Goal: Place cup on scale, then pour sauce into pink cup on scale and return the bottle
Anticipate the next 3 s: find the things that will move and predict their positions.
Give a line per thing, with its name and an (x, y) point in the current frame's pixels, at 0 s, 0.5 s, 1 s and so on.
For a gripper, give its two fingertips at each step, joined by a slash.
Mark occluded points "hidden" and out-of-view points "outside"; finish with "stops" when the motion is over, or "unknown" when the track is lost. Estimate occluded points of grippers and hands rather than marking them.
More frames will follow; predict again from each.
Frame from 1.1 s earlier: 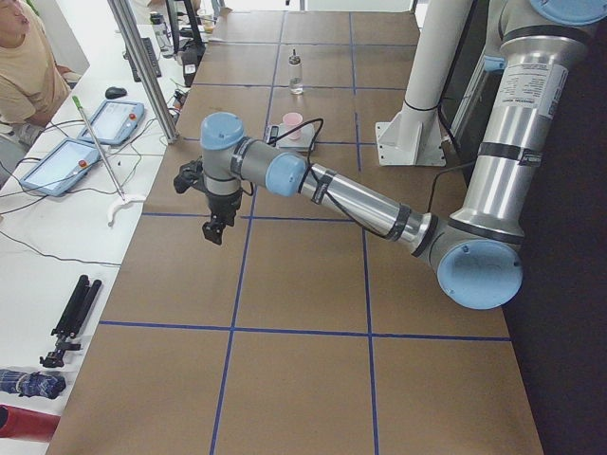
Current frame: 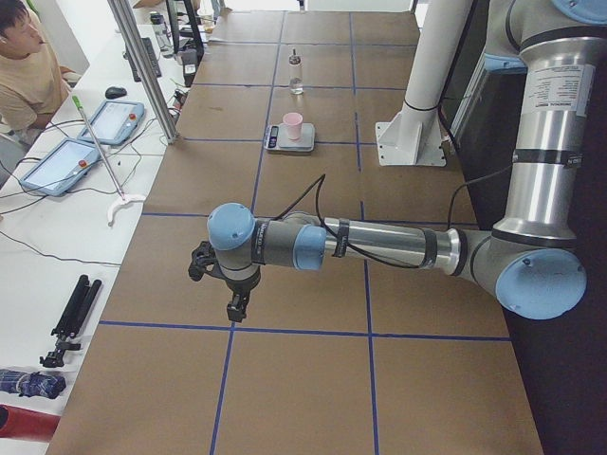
robot's left gripper: (242, 315)/(254, 283) (249, 314)/(261, 281) (256, 315)/(268, 282) stops

